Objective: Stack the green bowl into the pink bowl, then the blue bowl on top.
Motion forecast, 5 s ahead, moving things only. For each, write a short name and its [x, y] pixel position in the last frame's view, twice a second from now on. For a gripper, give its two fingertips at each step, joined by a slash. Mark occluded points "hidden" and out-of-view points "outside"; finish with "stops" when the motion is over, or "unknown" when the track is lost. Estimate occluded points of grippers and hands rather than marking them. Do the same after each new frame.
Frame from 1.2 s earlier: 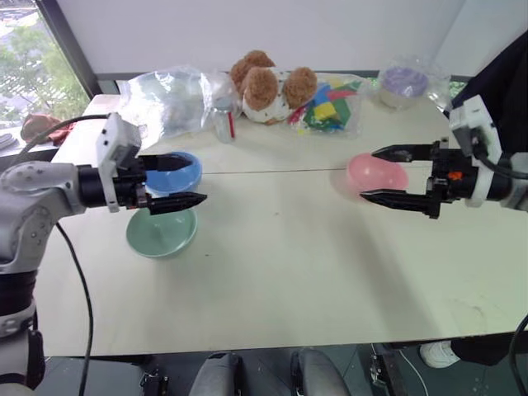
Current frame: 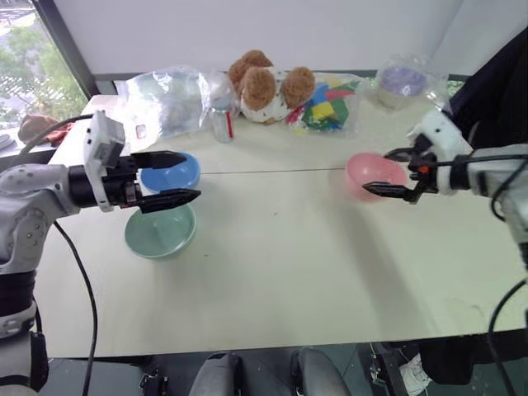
pink bowl: [376, 177] [353, 180] [323, 185] [290, 205] [283, 212] stops
green bowl: [161, 229] [161, 229] [161, 229] [161, 229] [161, 229] [161, 229] [161, 229] [187, 210] [252, 185] [292, 201] [292, 204]
left gripper: [187, 158]/[201, 192] [191, 143]/[204, 180] [193, 130]/[206, 170] [190, 132]/[203, 172] [177, 162]/[191, 203] [164, 210]/[171, 252] [163, 245]/[166, 275] [184, 229]/[193, 243] [240, 204]/[245, 220] [272, 216]/[269, 228] [239, 204]/[239, 218]
right gripper: [383, 157]/[362, 186] [354, 177]/[339, 200] [328, 194]/[320, 211] [292, 220]/[296, 239] [289, 195]/[300, 231] [310, 155]/[314, 204] [321, 162]/[323, 210] [327, 160]/[327, 209] [345, 167]/[339, 214] [369, 180]/[357, 226] [357, 177]/[347, 224]

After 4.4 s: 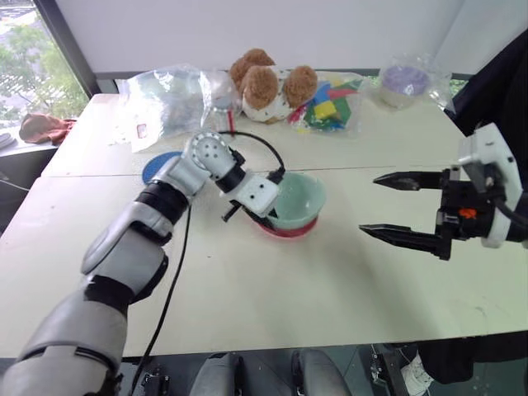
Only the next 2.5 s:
blue bowl: [171, 175] [173, 174] [174, 174] [176, 172] [214, 179] [277, 196]
left gripper: [279, 218]/[276, 230] [246, 206]/[245, 220] [212, 195]/[214, 210] [185, 186]/[190, 198] [215, 193]/[217, 203] [269, 203]/[263, 221]
right gripper: [372, 181]/[359, 227] [359, 178]/[349, 224] [346, 175]/[339, 222] [337, 173]/[332, 220] [347, 174]/[339, 220] [362, 173]/[349, 219]

